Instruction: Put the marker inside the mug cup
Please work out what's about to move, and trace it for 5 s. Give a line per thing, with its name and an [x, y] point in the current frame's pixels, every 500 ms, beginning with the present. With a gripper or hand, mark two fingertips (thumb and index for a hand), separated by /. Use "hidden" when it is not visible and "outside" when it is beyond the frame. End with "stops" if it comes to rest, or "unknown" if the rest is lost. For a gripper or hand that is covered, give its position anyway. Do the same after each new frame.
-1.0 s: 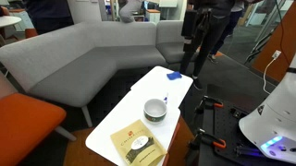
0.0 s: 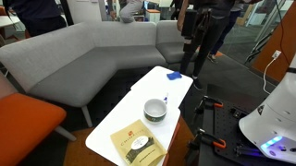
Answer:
white marker with blue cap: [166, 98] [166, 98] [166, 98] [166, 98] [166, 98] [166, 98] [166, 98] [166, 98] [164, 95] [159, 86] [154, 77]
human hand on the left: outside outside [55, 30]/[58, 36] [49, 30]/[51, 35] [43, 30]/[45, 34] [40, 29]/[41, 33] [42, 26]/[45, 30] [45, 23]/[49, 28] [47, 22]/[50, 27] [46, 27]/[50, 31] [35, 29]/[38, 33]
human hand on the right: [182, 28]/[180, 31] outside outside outside outside [196, 33]/[194, 36] [206, 37]/[204, 40] [216, 41]/[213, 44] [225, 46]/[223, 49] [234, 43]/[231, 45] [234, 40]/[231, 43]
gripper: [196, 44]/[187, 51] [185, 46]/[169, 49] [172, 62]/[154, 62] [171, 79]/[155, 75] [170, 87]/[156, 82] [173, 96]/[159, 92] [173, 100]/[161, 96] [170, 100]/[164, 99] [165, 96]/[163, 96] [161, 86]/[158, 86] [158, 79]/[156, 79]

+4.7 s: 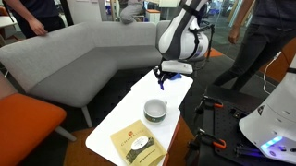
white marker with blue cap: [160, 82] [149, 73] [142, 67] [137, 65] [135, 66] [140, 78] [143, 90] [147, 96] [150, 101] [152, 107] [153, 113]
human hand on the left: [44, 29]/[47, 34] [28, 29]/[30, 33] outside outside outside [14, 35]/[18, 41] [26, 33]/[29, 40] [34, 30]/[36, 36] [23, 23]/[24, 28] [5, 18]/[3, 21] outside
human hand on the right: [236, 41]/[233, 44] [232, 39]/[229, 42] [221, 38]/[219, 41] [210, 37]/[208, 40] stops
gripper: [162, 83]/[159, 82] [152, 75]/[150, 76] [142, 68]/[140, 69] [142, 68]/[140, 69] [131, 64]/[130, 65] [142, 80]/[142, 81] [144, 93]/[145, 94] [150, 101]/[152, 102] [147, 102]/[150, 103] [152, 106]/[155, 107] [148, 101]/[159, 106]

